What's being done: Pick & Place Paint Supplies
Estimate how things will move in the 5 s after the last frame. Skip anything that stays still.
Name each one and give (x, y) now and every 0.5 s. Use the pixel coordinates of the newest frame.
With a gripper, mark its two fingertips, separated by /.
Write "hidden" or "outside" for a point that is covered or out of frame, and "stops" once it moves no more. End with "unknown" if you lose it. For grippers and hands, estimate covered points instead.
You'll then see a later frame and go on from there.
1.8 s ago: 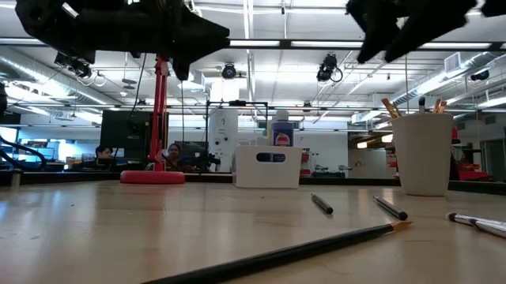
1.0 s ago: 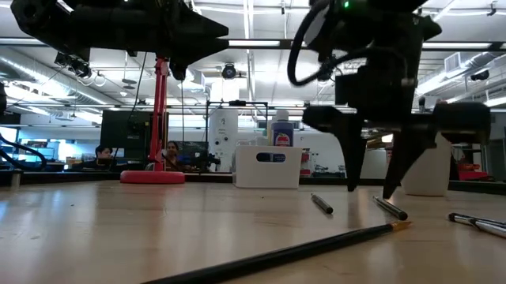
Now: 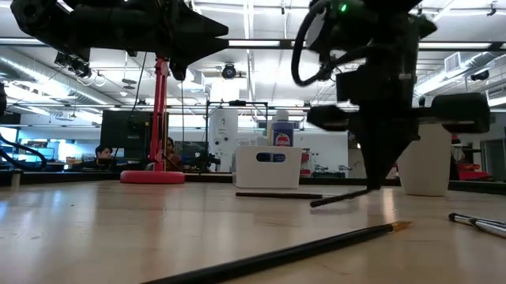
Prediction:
black paintbrush with long silver ferrule: (349, 196) (351, 199) (352, 200) (352, 200) (346, 199) (336, 197) (326, 195) (324, 195) (321, 194) (319, 198) (320, 205)
robot's left gripper: (229, 44)/(229, 32) (229, 44)/(229, 32) (229, 46)/(228, 33) (229, 48)/(228, 36) (229, 49)/(228, 37) (229, 49)/(228, 37) (233, 78)/(232, 67) (276, 153)/(282, 153) (280, 174)/(289, 177) (269, 199)/(276, 203) (269, 192)/(270, 192)
robot's right gripper: (377, 185)/(377, 185) (380, 113)/(380, 113) (359, 117)/(346, 116) (369, 149)/(355, 148) (342, 189)/(334, 186) (333, 174)/(325, 173) (313, 113)/(303, 116) (303, 103)/(299, 104) stops

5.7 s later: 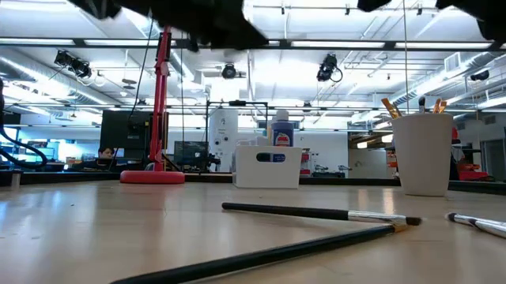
thin dark-handled paintbrush: hidden hidden hidden hidden hidden hidden (328, 17) (392, 54) (417, 88) (419, 140) (419, 140)
long black paintbrush with orange bristles: (263, 256) (263, 254) (267, 247) stops
robot's left gripper: (267, 48)/(267, 48) outside outside outside outside outside (289, 16)/(291, 10) (286, 31)/(288, 25) (286, 31)/(289, 25) (288, 31)/(289, 24) (297, 103)/(292, 96)
robot's right gripper: outside outside outside outside outside outside outside (385, 38)/(385, 39) (402, 82)/(402, 83) (391, 89)/(391, 92) (350, 33)/(350, 40)

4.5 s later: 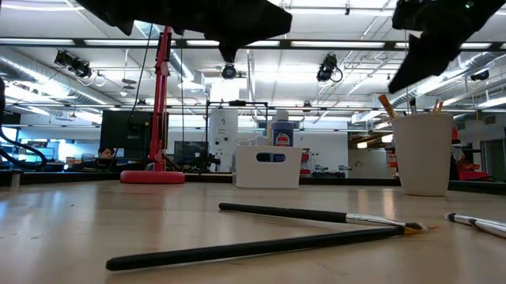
black paintbrush with long silver ferrule: (321, 216) (321, 216) (321, 216) (321, 216) (318, 214) (317, 213) (304, 157) (284, 64) (271, 14) (265, 1) (261, 1)
long black paintbrush with orange bristles: (267, 246) (267, 246) (267, 246) (267, 246) (266, 247) (265, 250) (265, 254) (267, 256) stops
robot's left gripper: (288, 31)/(289, 24) (297, 103)/(292, 96) (302, 149)/(282, 135) (315, 175)/(296, 170) (305, 200)/(286, 202) (301, 220)/(283, 227) (303, 211)/(301, 212) (296, 79)/(296, 79) (269, 10)/(270, 10) outside outside
robot's right gripper: (391, 89)/(391, 92) (350, 33)/(350, 40) (346, 15)/(344, 23) (346, 13)/(344, 22) (346, 13)/(343, 22) (346, 12)/(343, 21) (345, 11)/(342, 20) (327, 16)/(325, 23) (324, 11)/(320, 18) outside outside

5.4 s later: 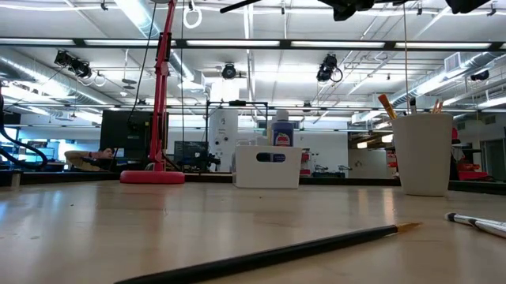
black paintbrush with long silver ferrule: (257, 1) (302, 9) (356, 20) (401, 40) (430, 75) (439, 106) hidden hidden hidden hidden hidden
robot's left gripper: outside outside outside (282, 3)/outside (281, 8)/(282, 5) (280, 8)/(282, 5) (280, 9)/(282, 5) (280, 9)/(283, 5) (283, 31)/(285, 25) (286, 42)/(289, 39) (286, 44)/(288, 40)
robot's right gripper: outside (306, 17)/(306, 17) (358, 27)/(357, 28) (417, 25)/(416, 26) (441, 58)/(441, 59) (436, 86)/(436, 87) (444, 112)/(442, 113) (419, 80)/(416, 83) (373, 29)/(369, 36) (400, 8)/(382, 22) outside/(456, 28)

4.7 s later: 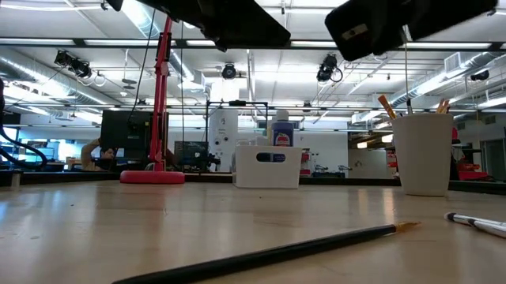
long black paintbrush with orange bristles: (267, 257) (267, 257) (267, 257) (267, 257) (254, 252) (242, 247) (230, 242) (221, 235) stops
short black flat-tipped brush: (484, 222) (484, 222) (484, 222) (484, 222) (424, 225) (364, 228) (322, 228) (308, 225) (312, 226) (320, 228) (318, 226)
black brush with dark bristles: (492, 229) (492, 229) (492, 229) (490, 229) (479, 234) (468, 238) (462, 241) (462, 241) (457, 241) (450, 230) (445, 162)
slender black paintbrush: hidden hidden hidden hidden hidden hidden (419, 271) (419, 271) (415, 270) (406, 269) hidden
robot's right gripper: (410, 31)/(379, 44) outside/(496, 65) outside outside outside outside (439, 38)/(438, 38) (442, 137)/(428, 138) (497, 206)/(434, 201) (471, 239)/(445, 234) (437, 128)/(435, 128)

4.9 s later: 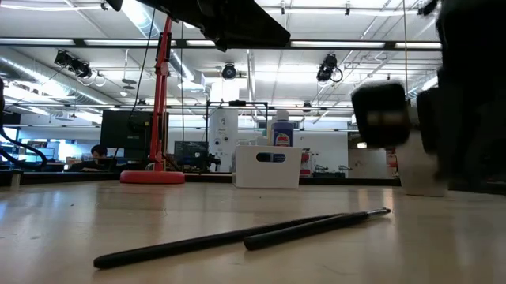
black brush with dark bristles: (459, 186) (391, 65) (408, 73) (426, 80) (444, 87) (433, 137) (433, 137) (433, 137) hidden hidden hidden
robot's left gripper: (286, 43)/(288, 40) (286, 43)/(288, 40) (286, 43)/(288, 40) (287, 40)/(289, 37) (287, 40)/(289, 37) (286, 41)/(289, 36) (287, 40)/(290, 34) (290, 35)/(292, 30) (291, 33)/(292, 29) (296, 18)/(297, 16) (299, 7)/(300, 4)
robot's right gripper: (463, 178)/(460, 178) (393, 66)/(393, 66) (426, 59)/(425, 59) (446, 81)/(446, 81) (444, 96)/(437, 94) (418, 88)/(409, 84) outside outside outside outside outside

